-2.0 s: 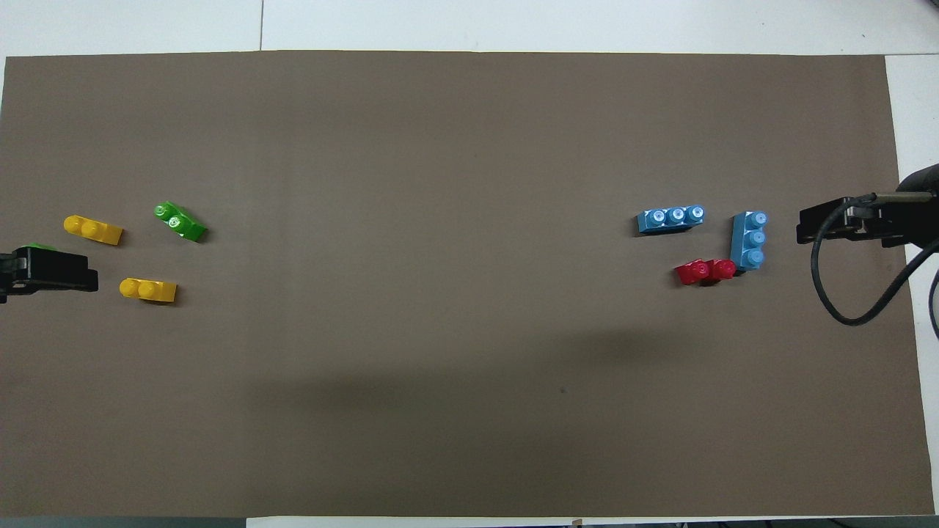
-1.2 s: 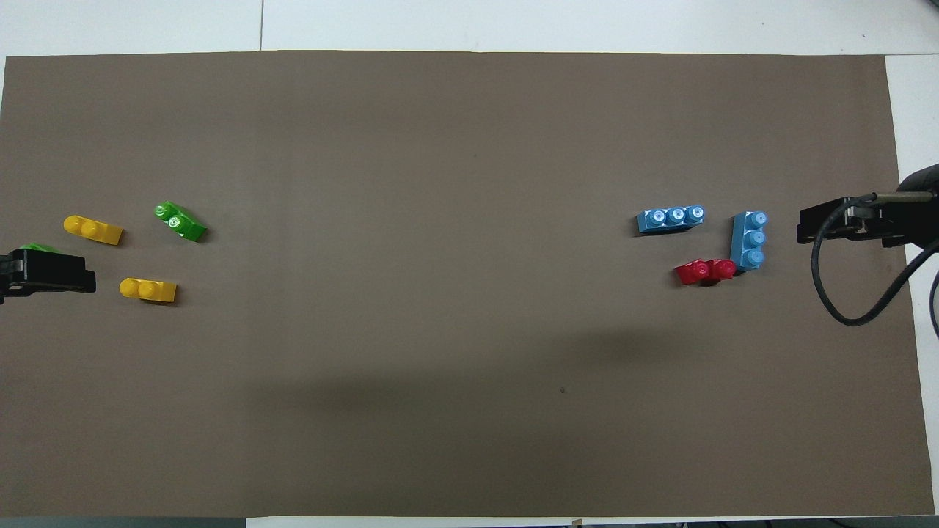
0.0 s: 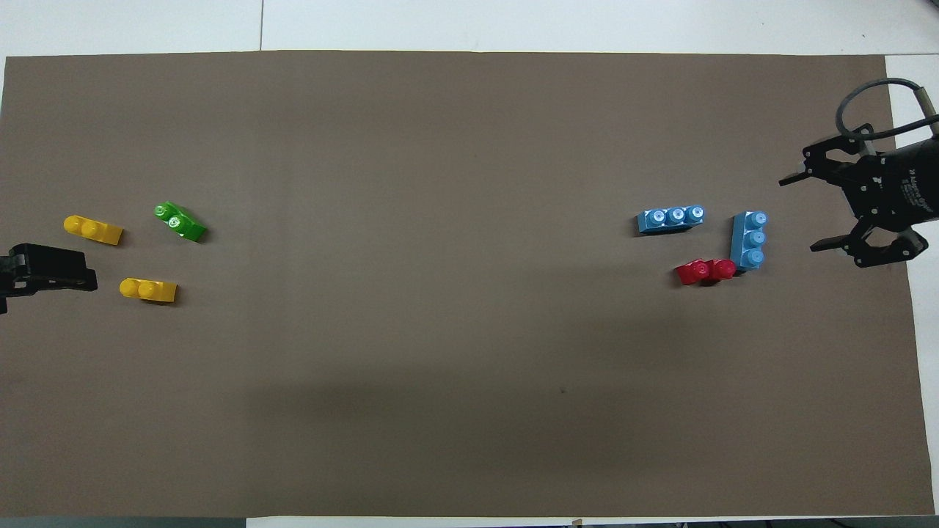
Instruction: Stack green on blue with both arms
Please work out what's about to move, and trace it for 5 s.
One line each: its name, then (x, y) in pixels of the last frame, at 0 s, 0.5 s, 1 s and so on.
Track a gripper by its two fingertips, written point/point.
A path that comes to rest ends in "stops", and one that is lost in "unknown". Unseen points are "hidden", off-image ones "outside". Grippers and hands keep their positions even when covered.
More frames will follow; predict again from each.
robot's left gripper: (84, 280)/outside (93, 261)/(24, 310) (110, 244)/(62, 304) (126, 229)/(87, 286) (161, 217)/(125, 267) (159, 207)/(124, 253) (169, 186)/(137, 230) (176, 188)/(145, 231) (183, 194)/(153, 235) (184, 199)/(159, 232) (179, 207)/(168, 222)
robot's right gripper: (815, 243)/(785, 183) (769, 230)/(751, 170) (744, 219)/(728, 164) (729, 228)/(712, 179) (718, 239)/(702, 192) (715, 221)/(705, 173) (703, 236)/(693, 188) (697, 235)/(690, 189) (693, 233)/(688, 187) (689, 231)/(685, 193) (673, 223)/(670, 204)

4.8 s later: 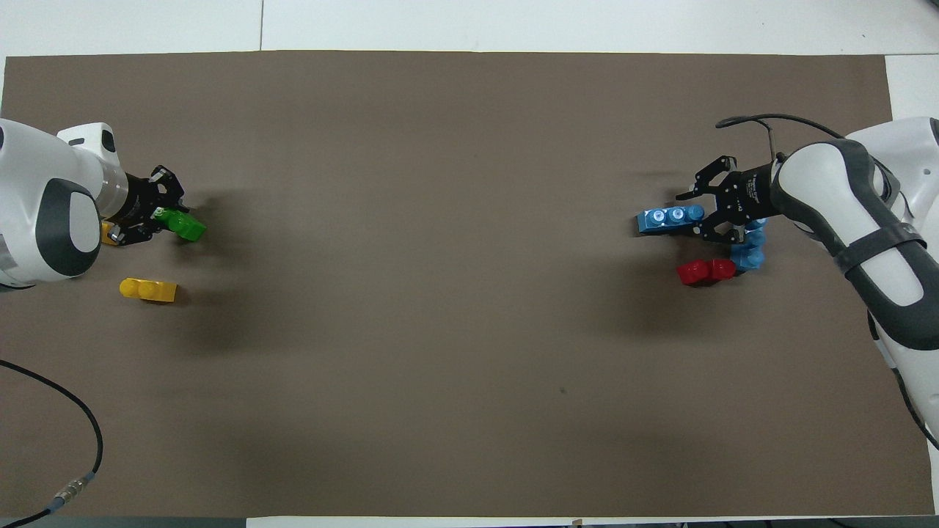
green brick: (179, 223) (173, 219) (160, 215) (161, 211) (188, 210) (249, 233) (305, 257) (356, 279) (396, 295) (408, 299) (415, 299)
blue brick: (671, 219) (666, 209) (645, 194) (527, 234) (452, 259) (433, 287) (432, 300) stops
robot's left gripper: (180, 207)/(167, 224) (179, 206)/(167, 221) (158, 199)/(147, 215) (160, 195)/(152, 215) (179, 198)/(176, 221) (243, 219)/(242, 242) (294, 247)/(294, 269) (348, 268)/(349, 291) (385, 283)/(386, 305) (397, 284)/(399, 304) (407, 289)/(408, 309)
robot's right gripper: (680, 226)/(677, 200) (674, 222)/(671, 203) (657, 202)/(653, 182) (532, 242)/(526, 220) (460, 267)/(458, 245) (445, 299)/(443, 278) (436, 306)/(434, 286) (445, 310)/(444, 290) stops

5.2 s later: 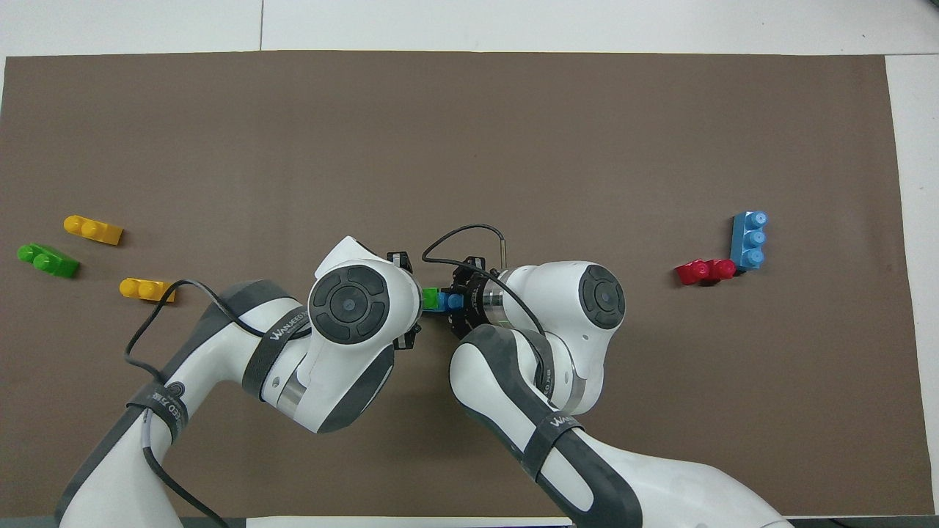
robot's left gripper: (407, 287)/(408, 307) (414, 289)/(415, 308) (411, 284)/(413, 312) (381, 258)/(384, 314) (360, 252)/(365, 312) (349, 245)/(342, 305) (300, 228)/(274, 283) (226, 215)/(180, 263) (176, 209)/(118, 251) (136, 219)/(62, 242) (112, 229)/(30, 244)
robot's right gripper: (445, 311)/(445, 292) (445, 311)/(445, 292) (446, 315)/(447, 288) (450, 314)/(452, 276) (477, 294)/(482, 249) (548, 279)/(544, 232) (679, 276)/(639, 227) (787, 277)/(716, 268) (859, 257)/(780, 258) (890, 236)/(809, 232) (898, 239)/(818, 233)

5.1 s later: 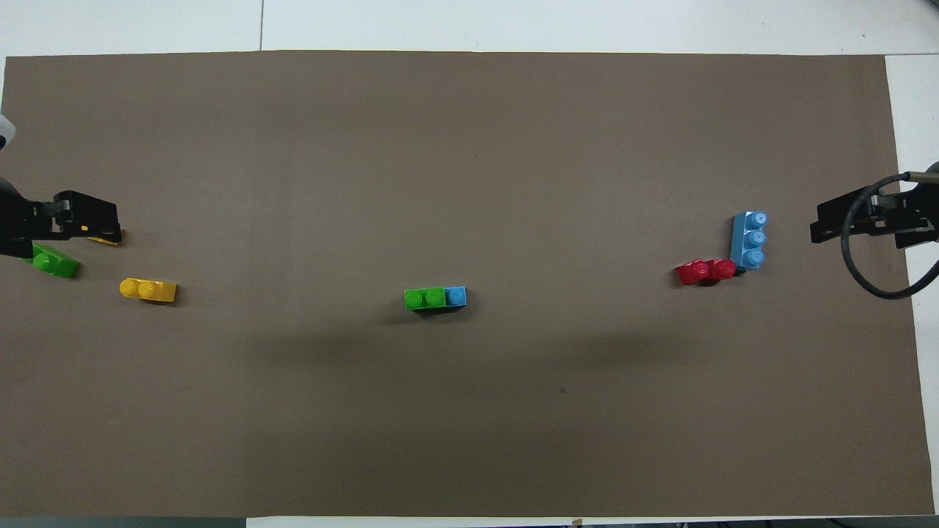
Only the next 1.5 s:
robot's left gripper: (110, 234)/(26, 249) (128, 240)/(48, 255) (122, 229)/(42, 245) (124, 227)/(43, 243)

